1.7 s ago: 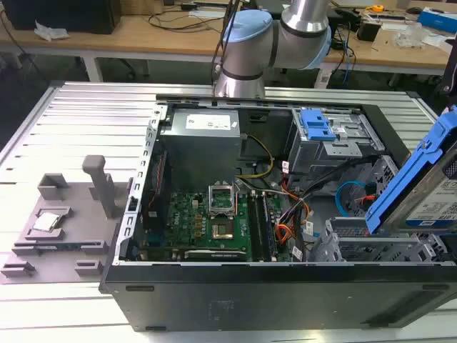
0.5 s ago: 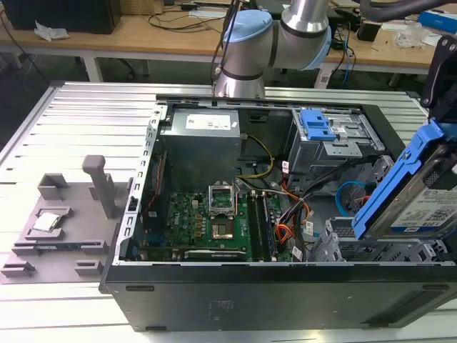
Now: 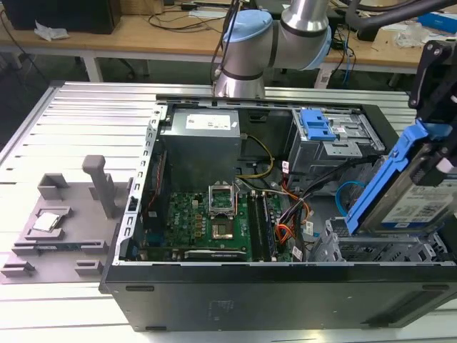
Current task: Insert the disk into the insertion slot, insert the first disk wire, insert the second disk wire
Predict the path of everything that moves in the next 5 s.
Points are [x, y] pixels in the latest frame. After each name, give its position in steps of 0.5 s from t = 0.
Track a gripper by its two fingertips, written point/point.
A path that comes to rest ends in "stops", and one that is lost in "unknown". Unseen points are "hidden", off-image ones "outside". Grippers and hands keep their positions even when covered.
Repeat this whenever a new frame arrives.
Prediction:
hard disk in blue caddy: [406, 184] [397, 184] [391, 188] [386, 195] [382, 205] [378, 215] [373, 225] [369, 235] stops
gripper: [409, 159]/[422, 180] [397, 156]/[409, 176] [386, 164]/[397, 183] [381, 172]/[391, 191] [376, 179]/[386, 198] [371, 187]/[380, 205] [371, 187]/[380, 206] [370, 185]/[381, 208] [370, 186]/[380, 207] [375, 196]/[375, 197] [375, 196]/[375, 197]

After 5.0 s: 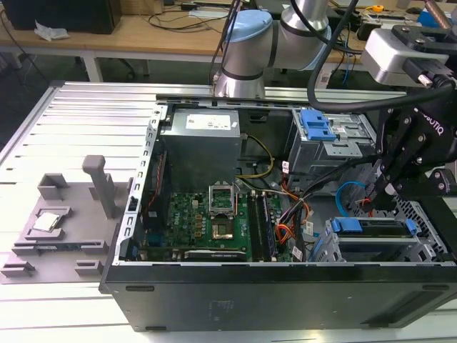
gripper: [375, 196]/[375, 197] [375, 196]/[375, 197] [387, 197]/[388, 197] [399, 196]/[399, 197] [397, 197]/[397, 197] [396, 196]/[397, 198] [393, 191]/[400, 203] [388, 191]/[394, 204] [383, 193]/[389, 205] [381, 196]/[386, 209] [381, 197]/[387, 210]

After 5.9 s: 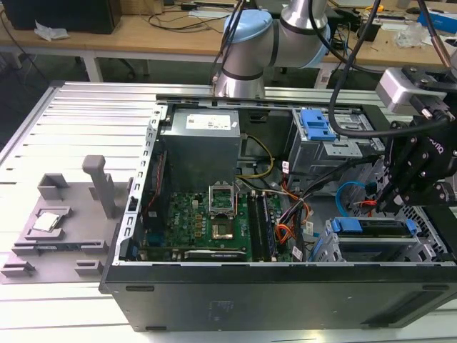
gripper: [383, 201]/[385, 206] [386, 207]/[388, 212] [387, 211]/[390, 216] [387, 212]/[390, 218] [387, 214]/[390, 219] [389, 215]/[392, 220] [388, 217]/[390, 222] [388, 217]/[390, 222] [387, 214]/[391, 224] [395, 204]/[400, 214] [408, 197]/[408, 197]

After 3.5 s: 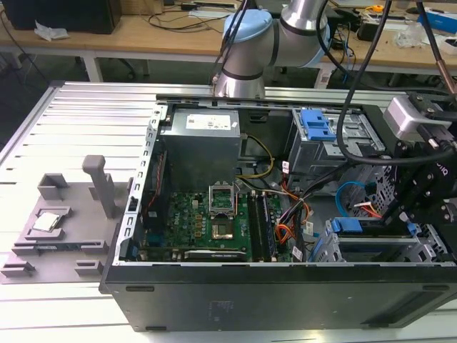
gripper: [388, 217]/[390, 222] [387, 214]/[391, 224] [395, 204]/[400, 214] [408, 197]/[408, 197] [408, 197]/[408, 197] [408, 196]/[408, 197] [407, 196]/[409, 198] [404, 190]/[411, 202] [395, 181]/[401, 193] [373, 177]/[379, 188] [361, 179]/[367, 191]

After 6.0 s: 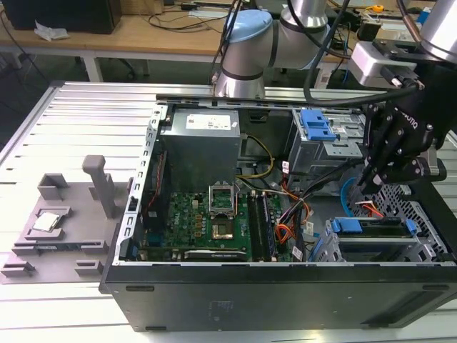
blue disk data wire: [352, 194] [353, 196] [355, 199] [356, 201] [357, 202] stops
gripper: [363, 184]/[365, 188] [366, 191]/[368, 195] [369, 201]/[371, 205] [370, 207]/[372, 211] [371, 211]/[373, 215] [372, 213]/[374, 217] [373, 215]/[375, 219] [372, 217]/[374, 221] [372, 218]/[374, 222] [372, 214]/[376, 223] [381, 203]/[385, 209]

